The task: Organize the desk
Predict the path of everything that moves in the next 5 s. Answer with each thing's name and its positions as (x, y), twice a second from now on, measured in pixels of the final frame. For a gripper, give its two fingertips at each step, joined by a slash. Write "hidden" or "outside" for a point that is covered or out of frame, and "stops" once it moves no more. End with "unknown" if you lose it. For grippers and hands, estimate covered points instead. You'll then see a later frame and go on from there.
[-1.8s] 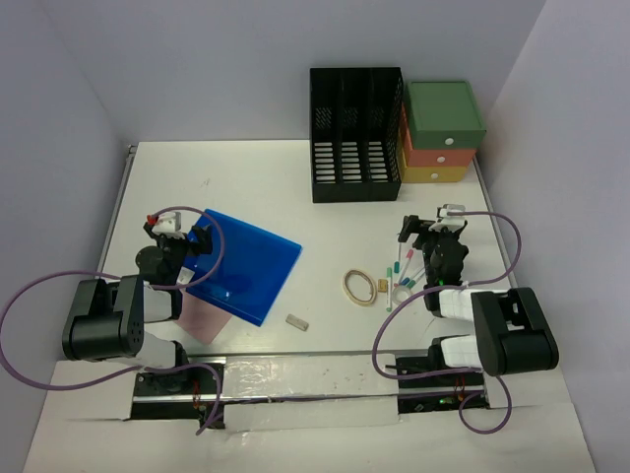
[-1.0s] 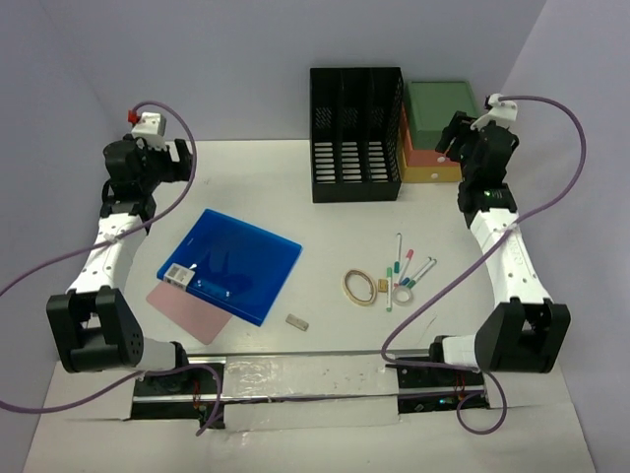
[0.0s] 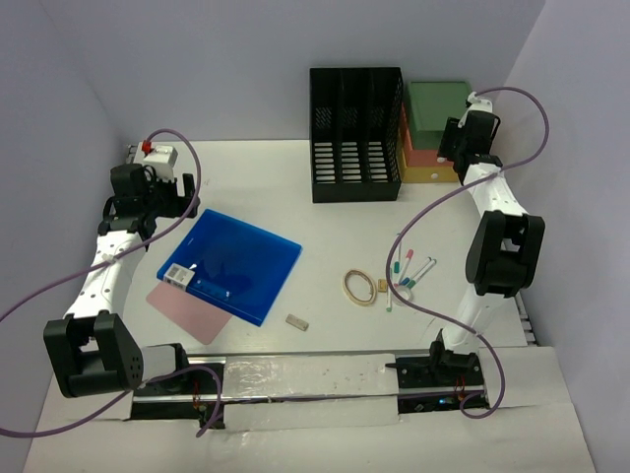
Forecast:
green drawer: (444, 118) (444, 118) (444, 116) (444, 116) (446, 137) (449, 160) (450, 164) stops
robot's right gripper: (444, 146)/(460, 149) (445, 139)/(457, 141) (445, 138)/(455, 139) (446, 140)/(452, 140) (448, 162)/(454, 162) (445, 188)/(466, 192) (451, 205)/(469, 217) (397, 235)/(411, 238) (387, 262)/(398, 263) (389, 276)/(395, 277) (384, 278)/(390, 278)

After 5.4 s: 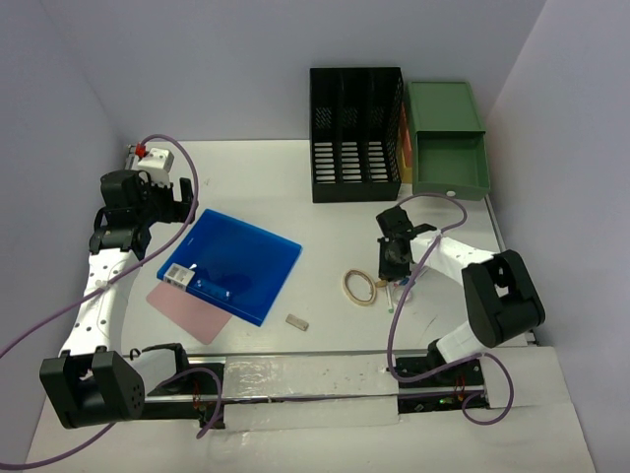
white marker with light green cap: (388, 290) (386, 285) (386, 273) (375, 235) (397, 191) (443, 161) (447, 172) (445, 184) (446, 184) (447, 183) hidden
robot's left gripper: (165, 196)/(197, 201) (164, 196)/(197, 201) (163, 195)/(196, 200) (163, 195)/(196, 200) (163, 199)/(196, 204) (169, 218)/(200, 224) stops
robot's right gripper: (383, 279)/(388, 279) (384, 276)/(387, 277) (384, 257)/(386, 257) (376, 246)/(379, 246) (425, 150)/(427, 151) (464, 149)/(465, 151) (463, 143)/(473, 160) (465, 163)/(479, 178) (458, 185)/(469, 198) (466, 176)/(475, 189) (467, 165)/(475, 177)

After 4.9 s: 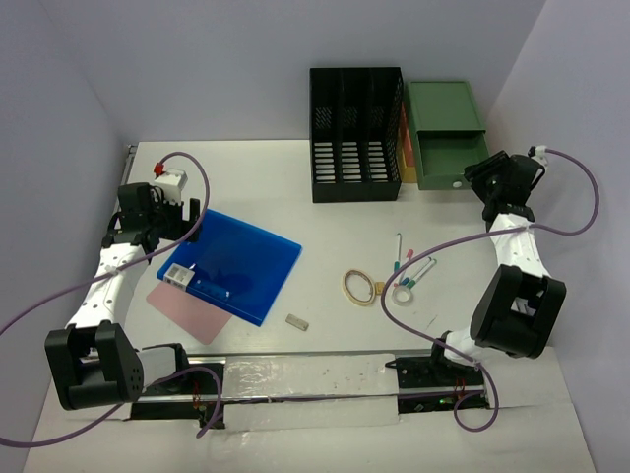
white marker with teal cap: (398, 253) (398, 253) (398, 253) (398, 253) (395, 252) (388, 250) (382, 247) (367, 190) (453, 130) (453, 164) hidden
robot's left gripper: (171, 221)/(202, 226) (171, 221)/(201, 226) (171, 220)/(201, 226) (169, 217)/(200, 223) (169, 219)/(200, 225) (154, 250)/(186, 255) (133, 250)/(167, 253) (142, 253)/(176, 257) (168, 254)/(201, 265) stops
robot's right gripper: (467, 168)/(476, 180) (464, 161)/(474, 174) (443, 153)/(465, 166) (374, 228)/(396, 229) (389, 246)/(407, 247) (390, 247)/(395, 247) (382, 243)/(383, 243) (361, 180)/(362, 180) (458, 125)/(459, 126) (464, 125)/(474, 140) (430, 155)/(444, 164)

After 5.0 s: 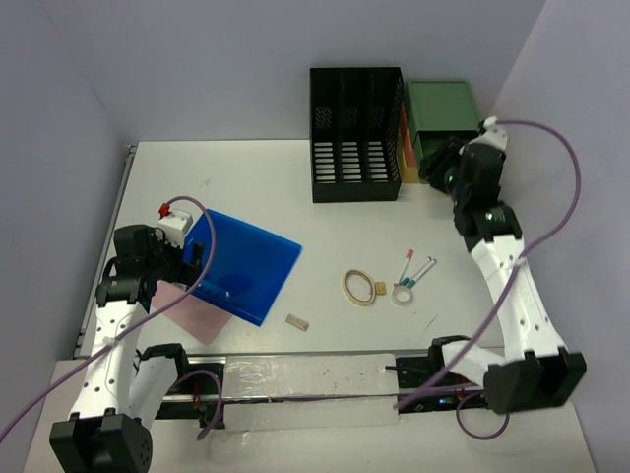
white marker with pink cap: (405, 268) (405, 268) (405, 268) (403, 268) (392, 264) (381, 225) (415, 152) (457, 142) (446, 155) stops
robot's left gripper: (169, 255)/(201, 266) (168, 254)/(200, 265) (168, 254)/(200, 265) (168, 254)/(200, 265) (168, 254)/(200, 265) (167, 254)/(200, 265) (173, 253)/(204, 265) (216, 238)/(239, 259) (212, 253)/(236, 273) (208, 248)/(234, 267) (207, 247)/(233, 267)
robot's right gripper: (424, 162)/(439, 170) (399, 242)/(414, 246) (395, 251)/(411, 255) (395, 258)/(412, 263) (394, 259)/(395, 259) (369, 232)/(370, 232) (458, 124)/(459, 125) (461, 132)/(469, 144) (428, 164)/(442, 174) (406, 256)/(418, 263) (407, 260)/(419, 267)

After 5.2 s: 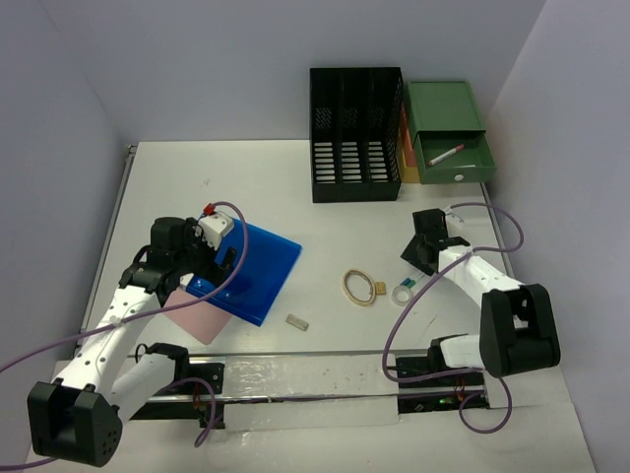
white marker with blue cap: (416, 271) (416, 271) (414, 269) (397, 256) (374, 206) (424, 160) (453, 153) (447, 162) stops
white marker with green cap: (422, 274) (422, 274) (423, 275) (424, 277) (424, 277) (424, 277) (424, 277) (424, 277) (424, 277) (422, 272) (400, 250)
robot's right gripper: (409, 258)/(421, 266) (410, 261)/(423, 270) (407, 263)/(419, 271) (393, 257)/(395, 258) (368, 197)/(371, 198) (463, 129)/(465, 131) (457, 137)/(468, 150) (424, 235)/(438, 245) (413, 268)/(426, 278) (416, 274)/(420, 277) (411, 268)/(411, 268)

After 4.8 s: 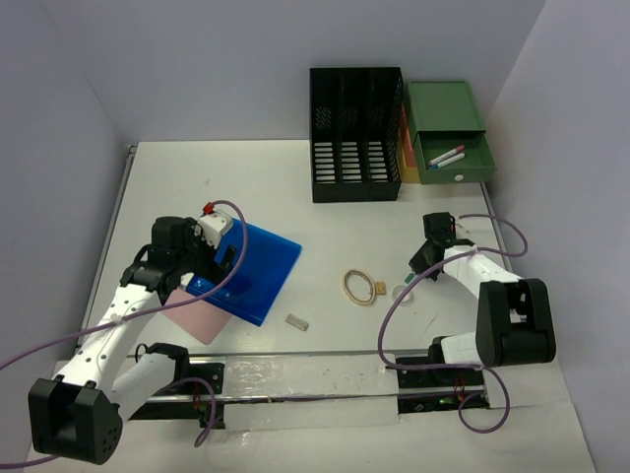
green drawer: (454, 152) (454, 152) (454, 152) (454, 152) (454, 152) (454, 152) (454, 152) (449, 134) (444, 117) stops
white marker with pink cap: (446, 155) (446, 155) (446, 155) (446, 155) (444, 152) (444, 152) (444, 152) (440, 138) hidden hidden hidden
white marker with blue cap: (447, 162) (447, 162) (447, 162) (447, 162) (444, 159) (444, 159) (444, 159) (441, 142) hidden hidden hidden
white marker with green cap: (420, 267) (377, 231) (433, 128) (455, 141) (445, 155) (445, 155) (445, 155) (441, 140) hidden hidden hidden
robot's right gripper: (416, 271)/(416, 271) (381, 240)/(381, 240) (405, 129)/(405, 129) (456, 142)/(456, 142) (447, 141)/(455, 151) (448, 170)/(455, 177) (453, 184)/(456, 188) (447, 163)/(449, 165) (443, 147)/(445, 150) (439, 160)/(442, 166) (441, 151)/(444, 158)

